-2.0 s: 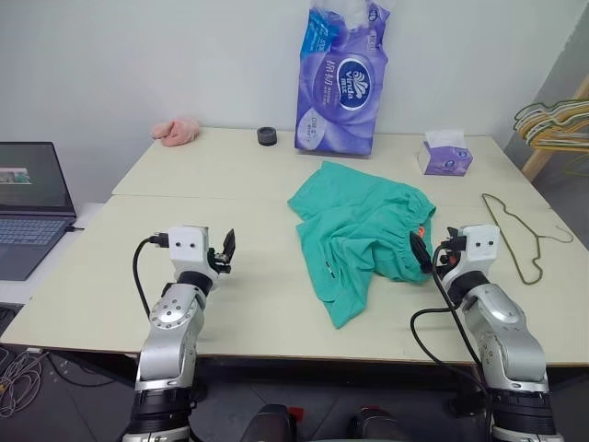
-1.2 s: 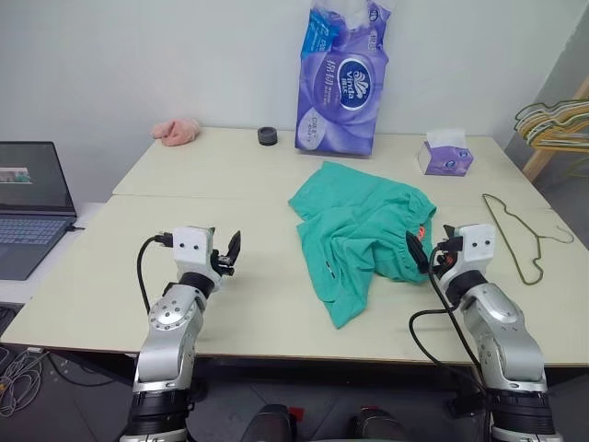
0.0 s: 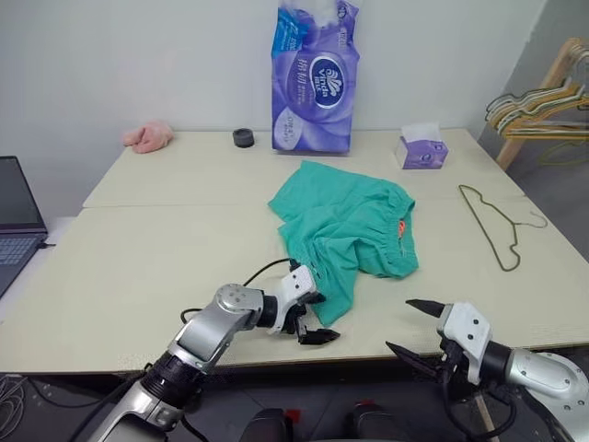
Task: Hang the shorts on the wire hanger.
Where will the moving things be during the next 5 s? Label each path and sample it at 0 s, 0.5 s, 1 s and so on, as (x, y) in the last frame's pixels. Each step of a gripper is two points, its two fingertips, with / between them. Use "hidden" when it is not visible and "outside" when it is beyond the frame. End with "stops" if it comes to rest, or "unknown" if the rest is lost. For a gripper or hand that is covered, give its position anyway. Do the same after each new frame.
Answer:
green shorts: (343, 229) (339, 228) (338, 224) (340, 236) (342, 256) (341, 284) (342, 296) (343, 301) (343, 305) stops
green wire hanger: (501, 227) (495, 224) (499, 224) (499, 224) (499, 223) (498, 222) (499, 221) (501, 220) (502, 219) (495, 216) (495, 216)
left gripper: (327, 299)/(341, 335) (322, 302)/(326, 310) (298, 287)/(299, 290) (275, 296)/(277, 299) (261, 320)/(262, 325) (256, 357)/(257, 362) (267, 339)/(271, 351) (283, 290)/(293, 313) (300, 240)/(316, 274) (336, 227)/(353, 265) (344, 224)/(362, 263)
right gripper: (386, 342)/(405, 301) (396, 318)/(415, 280) (385, 292)/(392, 253) (393, 290)/(394, 263) (409, 298)/(409, 290) (424, 325)/(424, 321) (440, 313)/(450, 305) (454, 275)/(481, 261) (468, 237)/(512, 217) (489, 236)/(524, 223) (496, 244)/(515, 237)

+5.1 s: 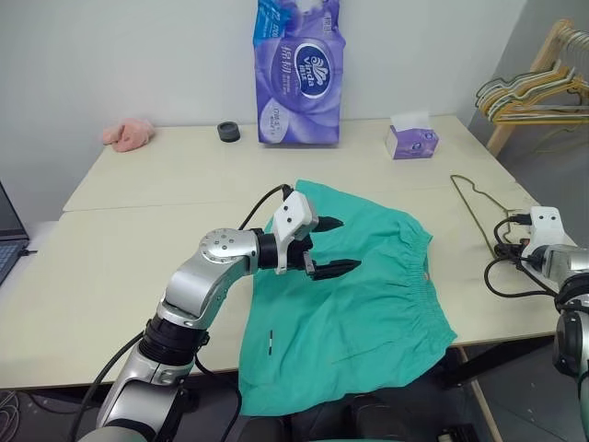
green wire hanger: (495, 216) (482, 225) (463, 237) (454, 247) (452, 248) (451, 246) (462, 242) (451, 207) (374, 214) (346, 214) (335, 214)
left gripper: (344, 224)/(362, 262) (331, 212)/(352, 246) (316, 197)/(339, 226) (332, 226)/(348, 260) (334, 228)/(351, 263) (337, 225)/(355, 260) (337, 217)/(357, 252) (299, 176)/(325, 197) (286, 211)/(300, 238) (290, 233)/(298, 253) (299, 250)/(302, 256)
right gripper: (497, 246)/(512, 240) (496, 257)/(505, 250) (492, 270)/(500, 259) (486, 280)/(498, 267) (464, 255)/(492, 234) (462, 253)/(474, 244) (478, 251)/(482, 248) (477, 208)/(481, 203) (409, 209)/(412, 205) (383, 206)/(384, 202) (368, 204)/(370, 200)

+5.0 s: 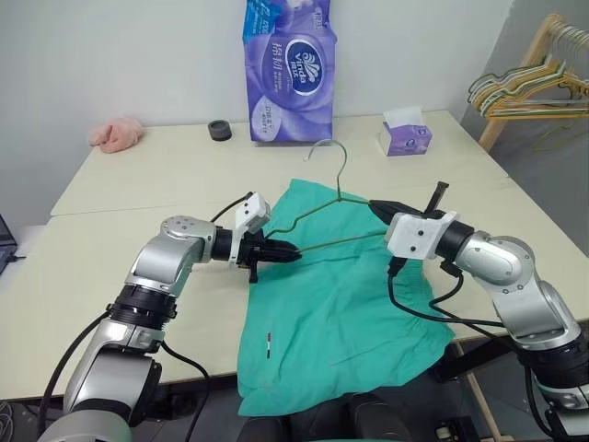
green wire hanger: (335, 214) (340, 224) (346, 236) (354, 252) (358, 259) (381, 256) (421, 250) (491, 290) (482, 303) (465, 287) (444, 269)
left gripper: (299, 250)/(302, 256) (300, 255)/(302, 261) (300, 261)/(302, 266) (304, 268)/(306, 273) (308, 271)/(309, 276) (304, 249)/(308, 258) (298, 214)/(306, 227) (314, 248)/(316, 266) (320, 256)/(322, 274) (320, 251)/(322, 268) (319, 245)/(322, 262)
right gripper: (368, 204)/(370, 200) (377, 229)/(383, 213) (388, 261)/(398, 231) (391, 285)/(398, 255) (395, 288)/(398, 273) (415, 294)/(417, 288) (443, 305)/(445, 300) (482, 355)/(485, 351) (471, 370)/(474, 367) (459, 350)/(462, 347) (445, 326)/(447, 322)

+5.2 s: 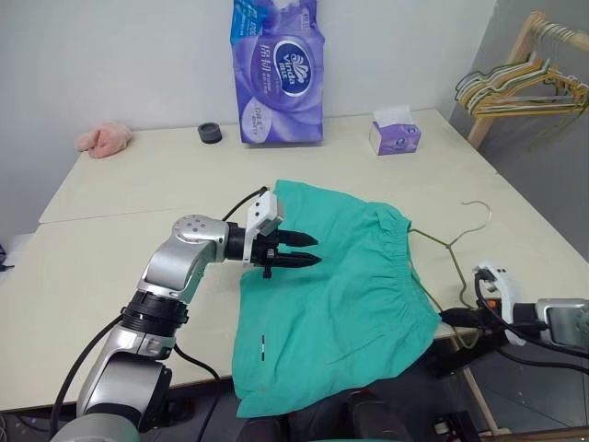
green shorts: (329, 300) (325, 296) (322, 295) (316, 301) (312, 306) stops
green wire hanger: (435, 262) (416, 243) (393, 230) (366, 243) (350, 255) (345, 258) (347, 260) (353, 260) (352, 256) (348, 250) (348, 251)
left gripper: (318, 242)/(322, 260) (316, 227)/(321, 243) (304, 188)/(315, 216) (308, 192)/(310, 230) (310, 224)/(304, 263) (305, 248)/(303, 271) (305, 261)/(307, 267) (307, 259)/(310, 265) (306, 257)/(309, 263) (301, 253)/(304, 259) (301, 253)/(303, 258)
right gripper: (439, 316)/(441, 312) (420, 297)/(422, 294) (408, 279)/(411, 275) (396, 280)/(398, 276) (389, 283)/(391, 278) (387, 281)/(390, 276) (416, 285)/(421, 263) (423, 310)/(445, 281) (401, 323)/(432, 299) (399, 322)/(429, 297) (389, 320)/(415, 306)

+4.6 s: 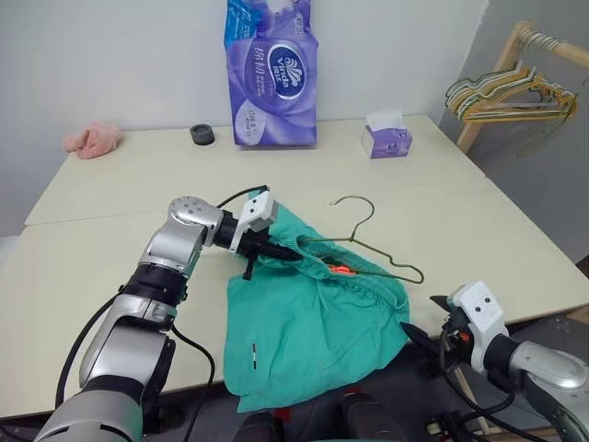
green shorts: (307, 306) (309, 305) (327, 311) (334, 309) (341, 308) (347, 308) (347, 307) (346, 305) stops
green wire hanger: (347, 250) (348, 251) (352, 248) (353, 249) (348, 254) (342, 263) (347, 263) (352, 263) (356, 263) (355, 255) (355, 246)
left gripper: (300, 252)/(303, 258) (301, 253)/(304, 259) (302, 252)/(305, 258) (302, 252)/(305, 257) (297, 256)/(300, 261) (290, 262)/(293, 267) (296, 262)/(298, 267) (301, 262)/(304, 267) (306, 262)/(308, 267) (305, 256)/(307, 261) (303, 250)/(306, 254)
right gripper: (399, 322)/(430, 297) (386, 320)/(411, 308) (411, 309)/(419, 304) (419, 303)/(424, 299) (426, 299)/(430, 295) (433, 306)/(438, 302) (425, 303)/(435, 292) (416, 300)/(431, 281) (404, 296)/(427, 268) (401, 292)/(417, 273) (398, 289)/(407, 278)

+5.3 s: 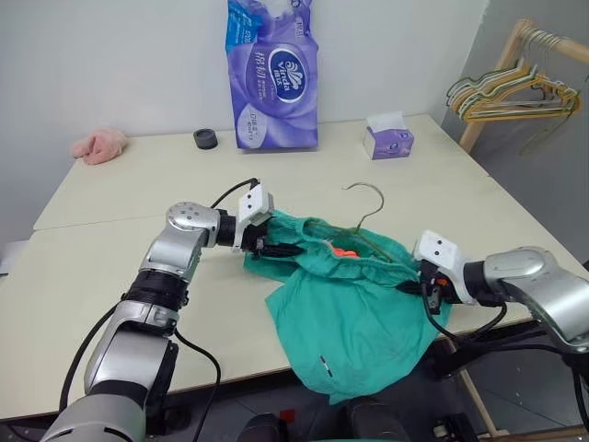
green shorts: (347, 300) (379, 288) (419, 273) (493, 269) (573, 244) (582, 245) (582, 249) (577, 256) (571, 265) (566, 293) (574, 347)
green wire hanger: (354, 241) (418, 232) (495, 223) (549, 234) hidden hidden hidden hidden hidden hidden hidden
left gripper: (303, 246)/(306, 250) (331, 233)/(337, 248) (367, 216)/(377, 244) (430, 196)/(444, 234) (497, 171)/(516, 216) (544, 142)/(566, 193) (570, 148)/(586, 204) (570, 143)/(582, 200) (560, 140)/(572, 196) (440, 158)/(459, 195) (236, 204)/(261, 211)
right gripper: (396, 287)/(401, 281) (429, 288)/(436, 282) (470, 288)/(477, 284) (514, 301)/(521, 298) outside outside outside outside outside outside (372, 204)/(406, 191)

